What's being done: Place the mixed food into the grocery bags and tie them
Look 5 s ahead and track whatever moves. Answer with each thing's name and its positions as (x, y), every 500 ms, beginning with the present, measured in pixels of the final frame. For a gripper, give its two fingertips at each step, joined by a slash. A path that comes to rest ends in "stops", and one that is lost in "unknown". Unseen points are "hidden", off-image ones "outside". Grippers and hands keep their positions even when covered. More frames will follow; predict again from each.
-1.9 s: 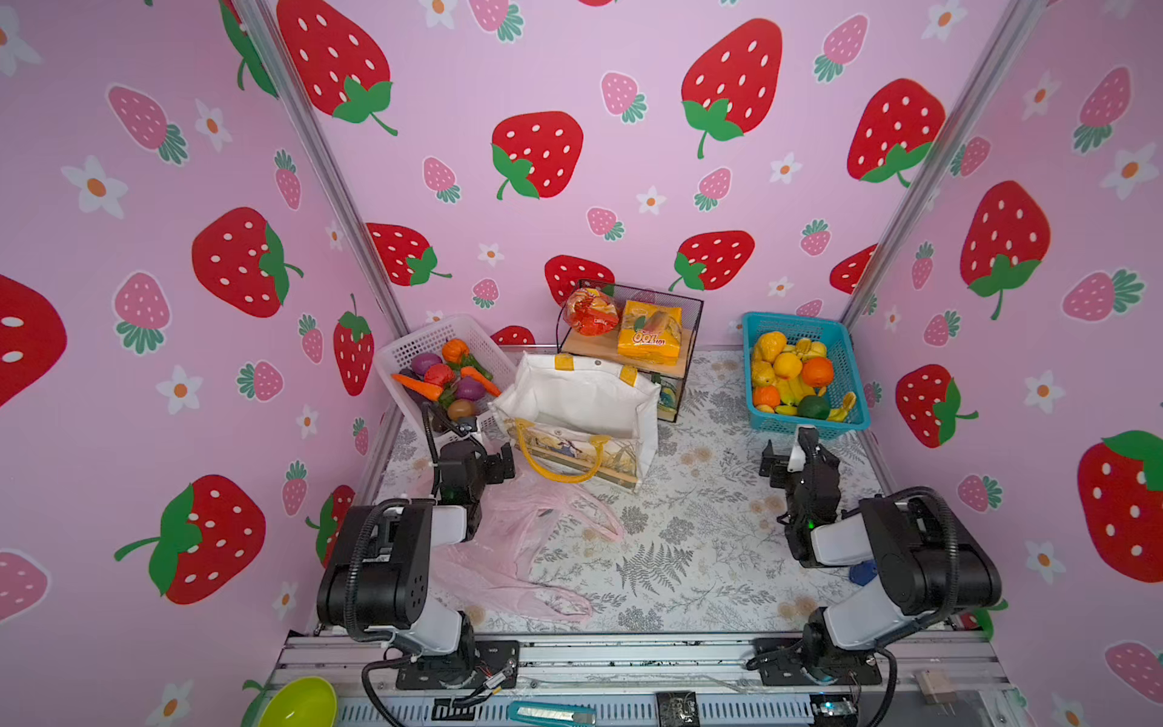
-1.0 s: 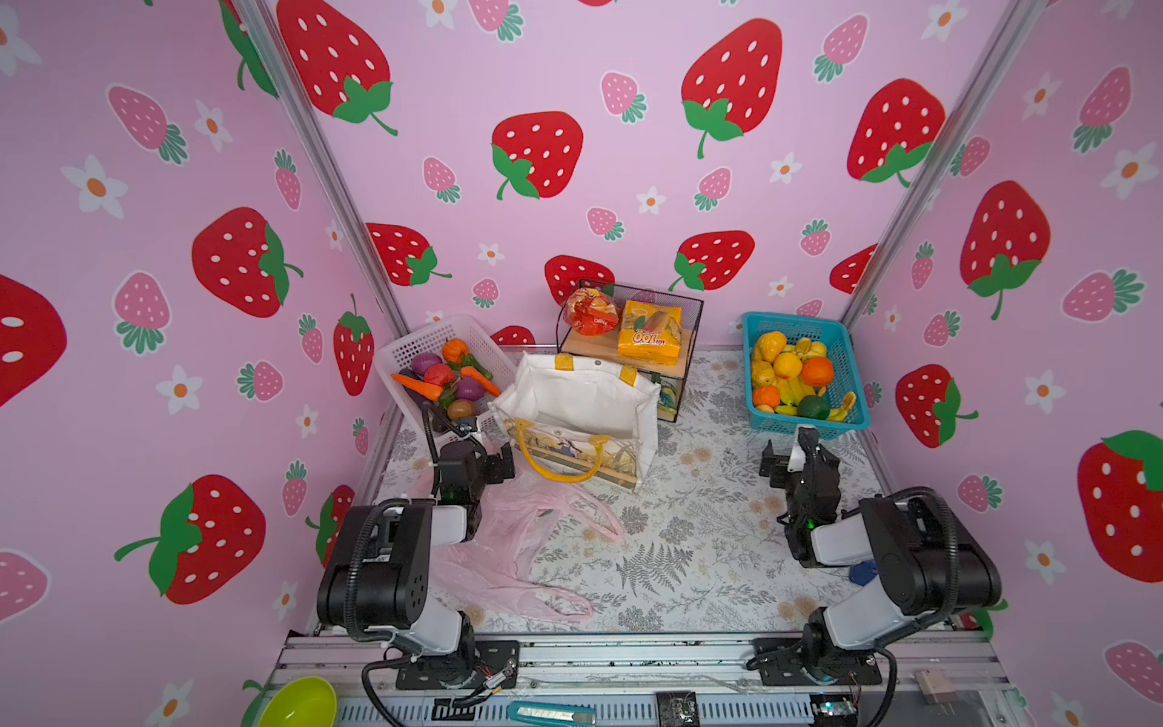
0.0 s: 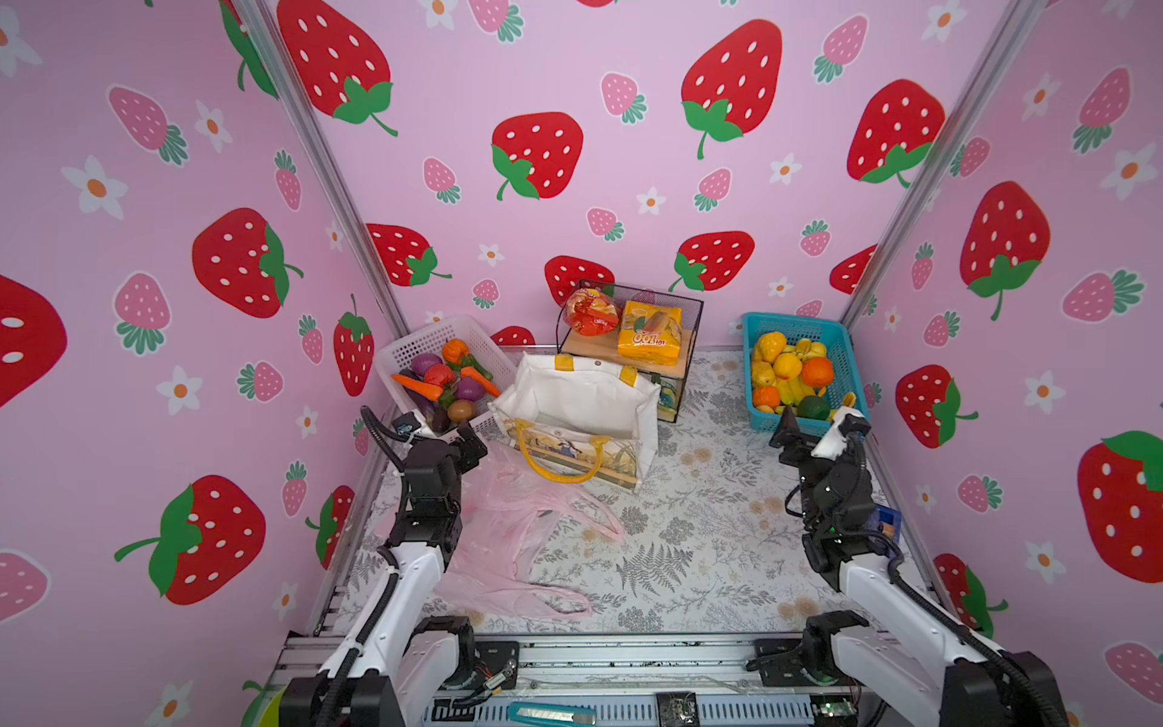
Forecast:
white tote bag with yellow handles: (580, 420) (580, 420) (583, 420) (617, 443) (652, 462) (671, 468) (680, 464) stops
red snack packet: (591, 311) (591, 311) (591, 311) (591, 311) (591, 311) (591, 311) (591, 311) (591, 311) (593, 311) (603, 311) (631, 328)
robot's left gripper: (427, 445)/(466, 422) (505, 435)/(537, 414) (522, 421)/(541, 412) (571, 426)/(573, 425) (607, 435)/(609, 434) (628, 431)/(638, 429) (548, 342)/(583, 347) (546, 312)/(576, 327) (566, 304)/(586, 312) (582, 306)/(587, 308) (595, 290)/(596, 290)
robot's right gripper: (784, 407)/(828, 419) (684, 415)/(725, 404) (683, 425)/(725, 414) (699, 405)/(745, 394) (667, 401)/(704, 385) (702, 424)/(706, 422) (725, 426)/(727, 426) stops

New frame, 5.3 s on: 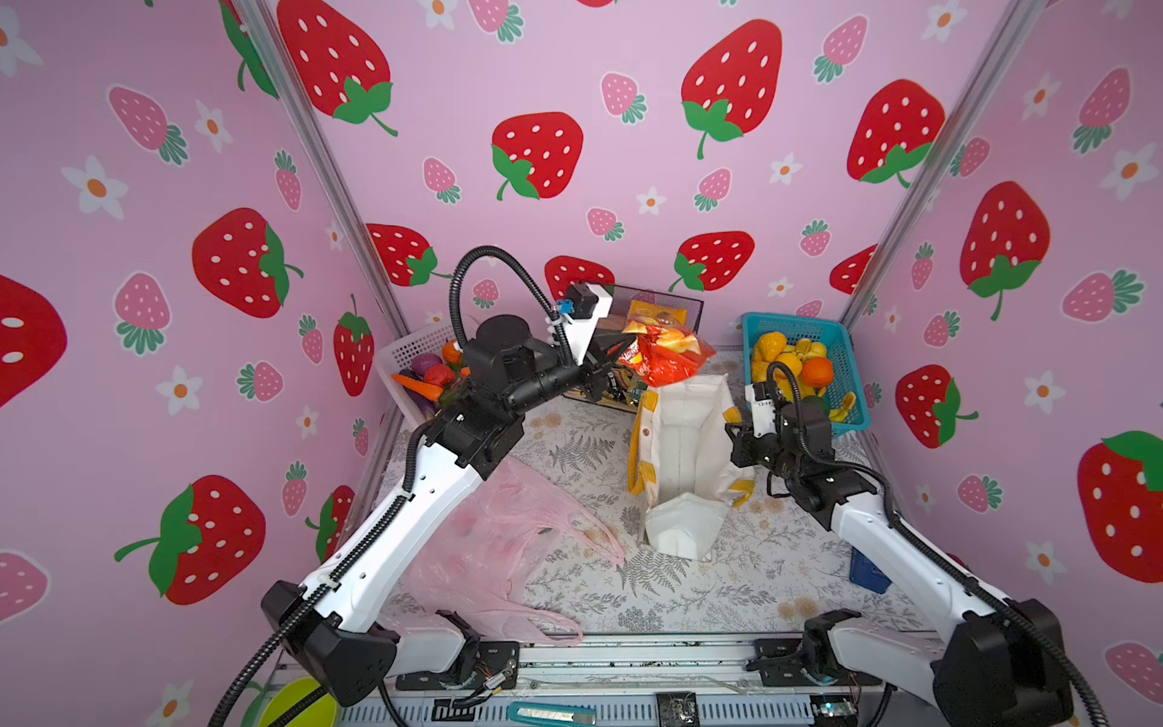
red snack packet: (665, 353) (683, 439) (676, 462) (676, 459) (678, 451) stops
yellow snack packet: (654, 331) (654, 333) (654, 333) (654, 333) (654, 333) (654, 333) (654, 333) (654, 331) (641, 331) (624, 336) (646, 379)
robot's left gripper: (635, 335)/(636, 336) (670, 418)/(670, 418) (682, 438)/(682, 439) (675, 405)/(681, 437) (592, 341)/(618, 339) (611, 346)/(635, 335) (621, 348)/(642, 339) (631, 342)/(636, 340) (626, 342)/(627, 342) (609, 327)/(609, 327) (624, 334)/(625, 334)

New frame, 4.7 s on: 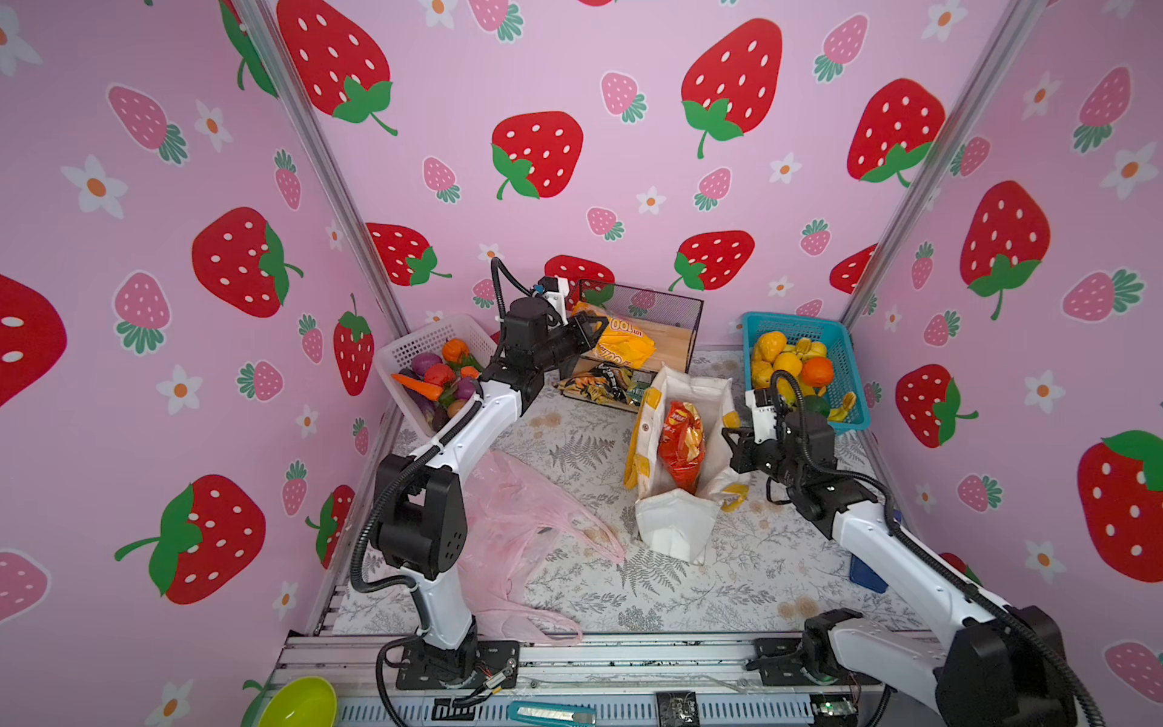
white tote bag with yellow handles: (683, 463) (683, 463) (683, 463) (683, 465) (679, 466) (680, 467) (692, 468) (707, 471) (722, 474) (733, 463) (744, 454)
red snack packet: (680, 447) (680, 447) (681, 446) (681, 443) (677, 439) (677, 435) (684, 433) (698, 437) (710, 440) (724, 431) (734, 419)
yellow snack packet: (618, 340) (665, 405) (684, 460) (682, 471) (669, 478) (665, 483) (676, 486) (694, 491) (711, 496) (722, 491) (736, 480)
robot's left gripper: (608, 320)/(609, 320) (649, 366)/(649, 366) (681, 438)/(681, 438) (687, 445)/(687, 445) (660, 433)/(681, 451) (600, 429)/(631, 437) (679, 456)/(680, 456) (722, 464)/(722, 463) (703, 462)/(703, 461) (715, 455)/(715, 455) (736, 448)/(737, 448)
robot's right gripper: (723, 431)/(725, 431) (723, 430)/(725, 430) (723, 430)/(725, 430) (720, 431)/(722, 431) (719, 431)/(721, 431) (720, 431)/(722, 431) (736, 428)/(738, 428) (751, 425)/(752, 425) (741, 428)/(743, 427) (756, 408)/(757, 408) (765, 401)/(768, 401)

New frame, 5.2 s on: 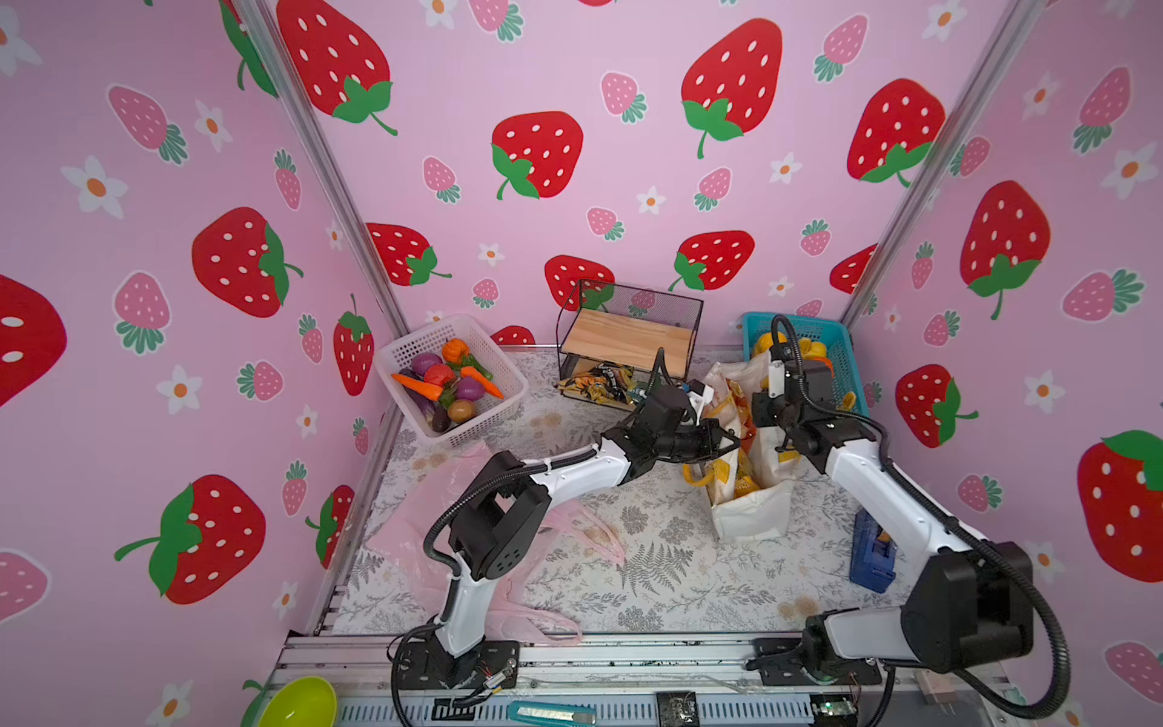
pink plastic bag: (494, 543) (494, 543) (494, 543) (494, 543) (494, 543) (498, 542) (576, 493) (600, 471) (612, 459) (621, 447) (631, 452)
robot's left gripper: (740, 445)/(742, 444) (716, 440)/(733, 435) (658, 432)/(689, 435) (530, 521)/(567, 519) (504, 548)/(532, 544) (527, 533)/(527, 533) (571, 463)/(572, 463) (589, 446)/(589, 446) (582, 448)/(582, 448) (540, 470)/(546, 470) (568, 456)/(601, 470)
robot's right gripper: (764, 393)/(767, 393) (769, 388)/(777, 387) (756, 367)/(801, 361) (654, 397)/(693, 373) (640, 421)/(674, 394) (643, 433)/(676, 407) (680, 415)/(714, 403) (640, 454)/(663, 436) (667, 429)/(668, 429) (689, 411)/(689, 411) (661, 429)/(661, 428)

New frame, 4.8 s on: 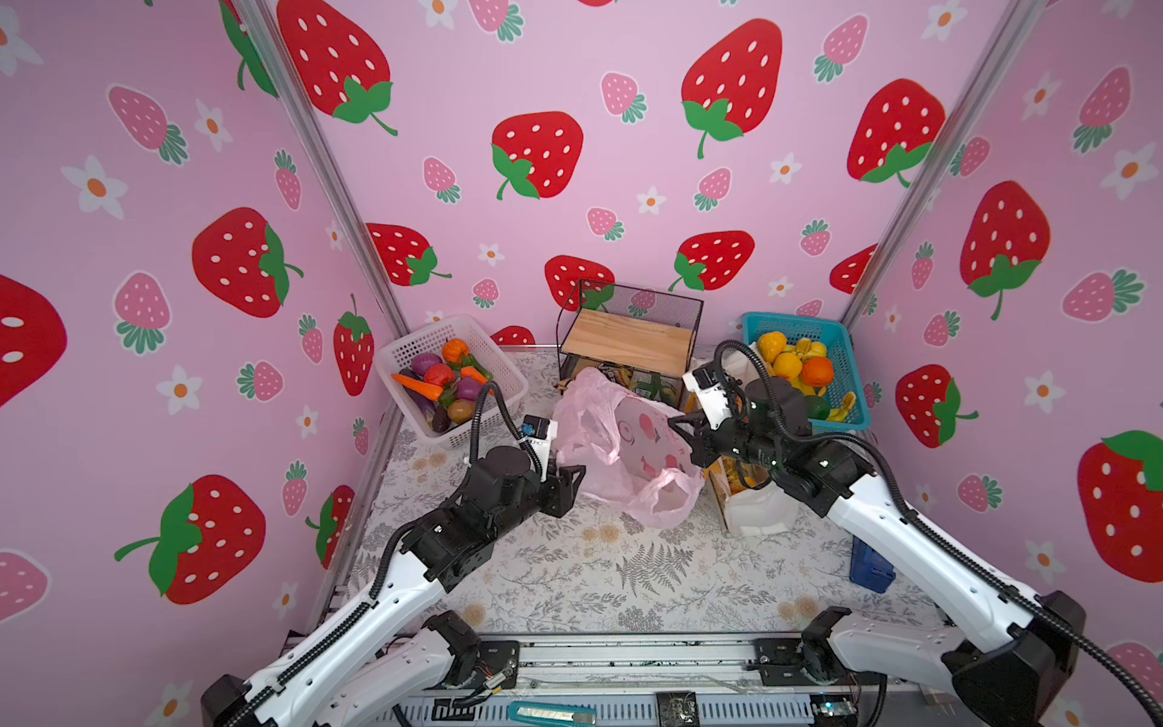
pink plastic bag: (625, 449) (639, 456) (649, 457) (642, 459) (631, 467) (633, 465) (628, 447) (627, 441) (631, 435) stops
robot's left gripper: (561, 462)/(584, 469) (557, 433)/(598, 447) (590, 406)/(599, 409) (545, 424)/(573, 420) (516, 478)/(547, 480) (545, 451)/(576, 458) (572, 471)/(608, 492) (562, 479)/(601, 505) (556, 476)/(597, 505) (593, 517)/(609, 539) (623, 490)/(635, 522)
robot's right gripper: (669, 422)/(669, 422) (662, 432)/(662, 432) (679, 429)/(679, 429) (653, 432)/(654, 432) (656, 417)/(657, 417) (662, 408)/(662, 408) (651, 393)/(652, 393) (651, 388)/(651, 388) (664, 390)/(664, 390) stops

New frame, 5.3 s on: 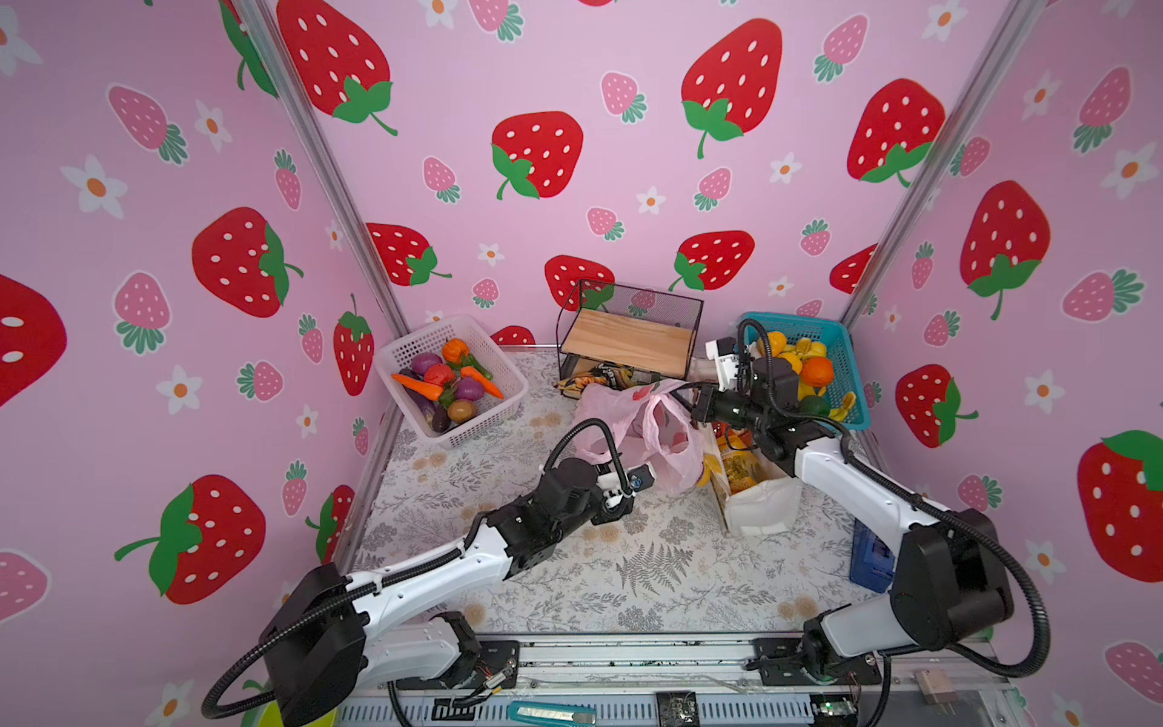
pink plastic bag: (638, 436) (643, 443) (653, 458) (663, 463) (664, 460) (662, 451) (662, 445) stops
robot's left gripper: (620, 455)/(634, 485) (643, 484)/(643, 485) (631, 508)/(631, 509) (624, 493)/(632, 516) (609, 435)/(625, 449) (605, 396)/(626, 402) (597, 391)/(621, 398) (587, 419)/(611, 428) (492, 425)/(521, 413) (442, 403)/(474, 384) (445, 418)/(476, 404)
robot's right gripper: (671, 390)/(671, 390) (684, 387)/(684, 387) (719, 398)/(719, 398) (700, 415)/(701, 415) (693, 409)/(694, 409) (684, 418)/(684, 418) (702, 412)/(702, 412) stops

